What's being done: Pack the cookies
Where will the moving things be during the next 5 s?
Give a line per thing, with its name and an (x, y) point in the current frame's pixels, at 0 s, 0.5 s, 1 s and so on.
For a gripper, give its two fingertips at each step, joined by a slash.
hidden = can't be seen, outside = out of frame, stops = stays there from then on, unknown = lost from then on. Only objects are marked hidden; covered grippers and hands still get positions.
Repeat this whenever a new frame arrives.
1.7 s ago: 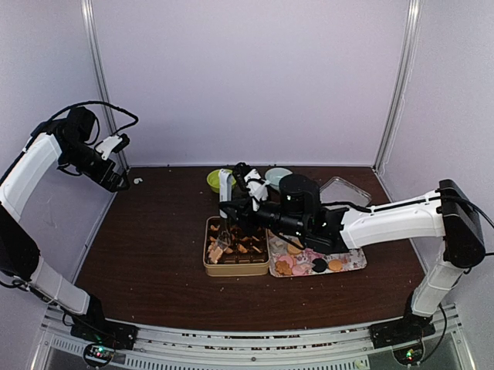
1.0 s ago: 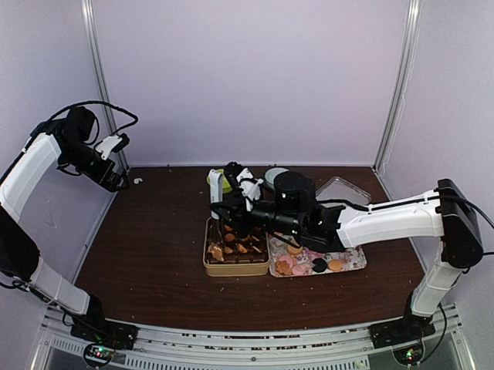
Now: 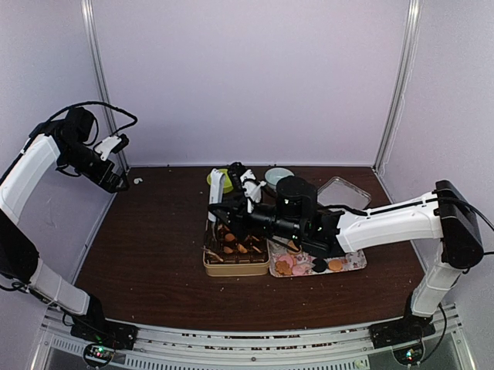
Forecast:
white-handled metal tongs: (214, 208) (212, 207) (212, 201) (268, 187) (310, 181) (287, 194) (255, 200) (256, 208) (265, 205) (298, 198) (304, 204)
robot's right gripper: (209, 208)/(213, 204) (208, 206)/(212, 202) (208, 199)/(212, 195) (239, 189)/(244, 186) (312, 180)/(317, 179) (277, 189)/(285, 186) (246, 196)/(262, 188) (248, 194)/(257, 190) (252, 190)/(260, 186) (292, 178)/(300, 176) (299, 186)/(311, 183)

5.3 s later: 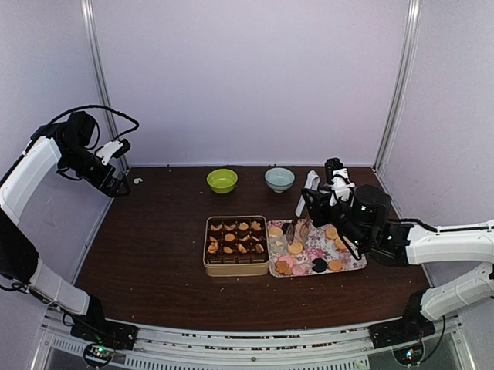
white-handled metal tongs: (303, 207) (292, 223) (288, 233) (283, 240) (285, 235) (287, 223) (287, 228) (290, 230) (296, 219) (295, 216) (295, 224)
brown leaf-shaped cookie: (283, 268) (283, 268) (283, 272) (282, 278) (285, 283) stops
round pink cookie: (286, 261) (286, 261) (286, 261) (286, 261) (286, 262) (285, 264) (293, 261) (297, 262) (298, 260) (301, 256) (303, 255)
robot's right gripper: (302, 191)/(312, 188) (290, 208)/(298, 203) (286, 218)/(294, 212) (278, 226)/(286, 220) (281, 220)/(288, 215) (284, 206)/(291, 202) (282, 211)/(294, 205) (289, 209)/(296, 206) (297, 200)/(304, 198) (298, 193)/(305, 190) (295, 203)/(302, 200)

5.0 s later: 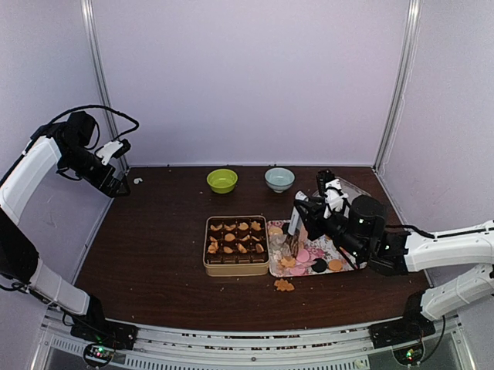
white-handled metal tongs: (295, 224) (293, 229) (296, 223) (275, 201) (206, 218) (206, 218) (206, 218) (210, 220) (215, 215) (220, 202) (214, 194)
tan flower-shaped cookie: (288, 262) (292, 260) (292, 256) (270, 239) (211, 256) (211, 254) (211, 253) (213, 255) (214, 258) stops
robot's left gripper: (110, 181)/(129, 193) (111, 181)/(129, 193) (111, 181)/(129, 193) (110, 181)/(129, 193) (111, 185)/(129, 197) (111, 186)/(129, 198) (111, 186)/(129, 198) (111, 186)/(129, 198) (112, 186)/(131, 198) (144, 188)/(153, 200) (186, 191)/(183, 203)
robot's right gripper: (295, 203)/(302, 200) (296, 209)/(302, 206) (299, 202)/(306, 199) (277, 172)/(284, 169) (204, 195)/(211, 190) (203, 198)/(209, 193) (206, 193)/(213, 189) (206, 195)/(214, 189) (209, 190)/(217, 185) (219, 174)/(226, 171) (225, 153)/(230, 153)

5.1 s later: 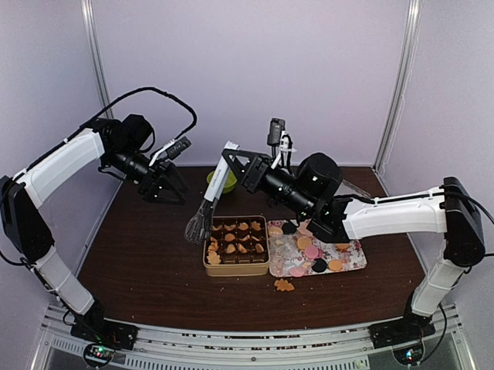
white-handled metal tongs: (212, 193) (220, 201) (237, 221) (244, 203) (252, 199) stops
robot's left gripper: (189, 192)/(185, 203) (192, 200)/(188, 205) (196, 213)/(191, 220) (189, 216)/(194, 226) (191, 198)/(202, 206) (168, 200)/(181, 210) (158, 202)/(171, 212) (156, 204)/(169, 214) (155, 203)/(168, 214) (154, 200)/(166, 212) (153, 199)/(164, 212)
robot's right gripper: (225, 151)/(230, 152) (228, 146)/(233, 146) (232, 135)/(237, 136) (255, 179)/(268, 178) (254, 166)/(267, 163) (248, 184)/(260, 178) (253, 182)/(263, 177) (251, 197)/(258, 192) (255, 203)/(261, 199) (265, 207)/(266, 206) (268, 212)/(268, 212)

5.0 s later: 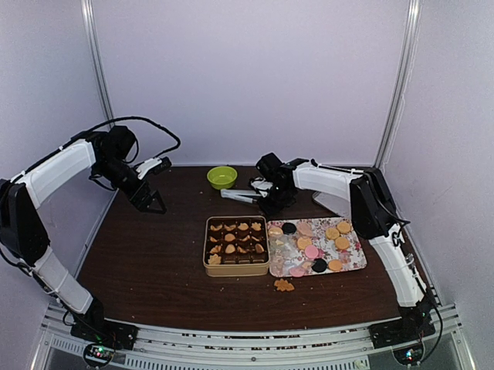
white-handled metal tongs: (252, 199) (252, 199) (252, 199) (252, 199) (252, 199) (252, 199) (254, 197) (257, 192) (253, 183) (229, 149) (201, 106)
green bowl: (222, 177) (222, 177) (222, 177) (222, 177) (222, 177) (222, 177) (223, 172) (226, 161) stops
robot's left gripper: (153, 199)/(165, 212) (152, 200)/(164, 213) (152, 201)/(164, 214) (152, 201)/(164, 214) (152, 201)/(164, 214) (152, 203)/(163, 216) (152, 205)/(163, 217) (152, 204)/(163, 217) (152, 204)/(163, 217) (163, 174)/(170, 183) (164, 145)/(160, 153)
robot's right gripper: (268, 212)/(268, 212) (260, 201)/(270, 195) (268, 200)/(277, 195) (271, 205)/(277, 201) (271, 206)/(277, 202) (274, 206)/(284, 201) (271, 208)/(278, 205) (270, 209)/(271, 209) (272, 198)/(272, 198) (235, 192)/(236, 192) (205, 147)/(206, 147)

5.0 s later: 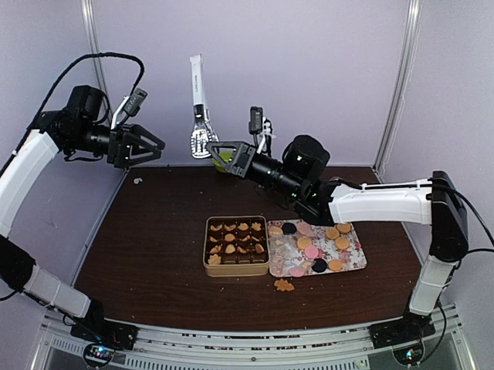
white-handled metal tongs: (201, 108) (191, 82) (178, 93) (176, 95) (166, 99) (177, 132) (188, 158) (191, 161) (192, 163) (193, 170) (192, 173)
robot's left gripper: (164, 146)/(160, 154) (170, 137)/(171, 142) (177, 132)/(176, 136) (179, 127)/(179, 128) (181, 132)/(181, 132) (182, 167)/(182, 168) (186, 191)/(185, 191) (186, 192)/(186, 193) (187, 194)/(186, 195) (186, 198)/(186, 199) (184, 203)/(183, 204)
robot's right gripper: (207, 146)/(207, 146) (201, 123)/(201, 123) (190, 132)/(189, 132) (184, 135)/(184, 135) (179, 135)/(178, 137) (218, 137)/(217, 143) (203, 157)/(203, 154) (194, 154)/(199, 150) (200, 156)/(207, 153) (194, 150)/(196, 149) (197, 153)/(197, 152)

